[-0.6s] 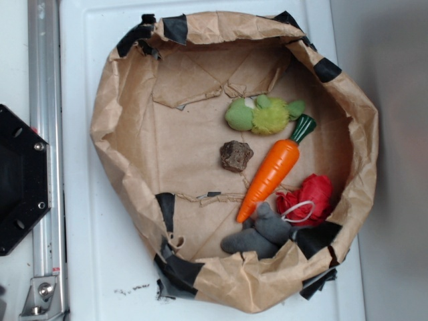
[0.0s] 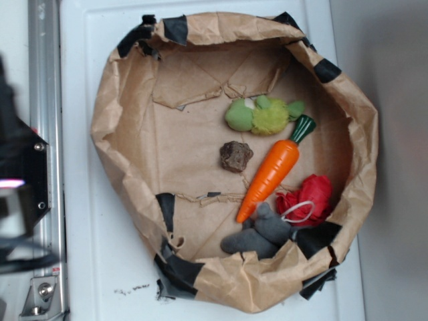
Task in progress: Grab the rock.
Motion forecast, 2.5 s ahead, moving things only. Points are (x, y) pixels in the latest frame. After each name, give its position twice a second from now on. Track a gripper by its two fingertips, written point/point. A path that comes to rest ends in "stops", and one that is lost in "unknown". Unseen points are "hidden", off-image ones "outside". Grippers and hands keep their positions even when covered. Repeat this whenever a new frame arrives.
green plush toy: (262, 115) (271, 118) (280, 121) (288, 124) stops
black robot gripper: outside outside outside (230, 184)/(243, 119) (225, 164)/(235, 112) (221, 147)/(229, 107)

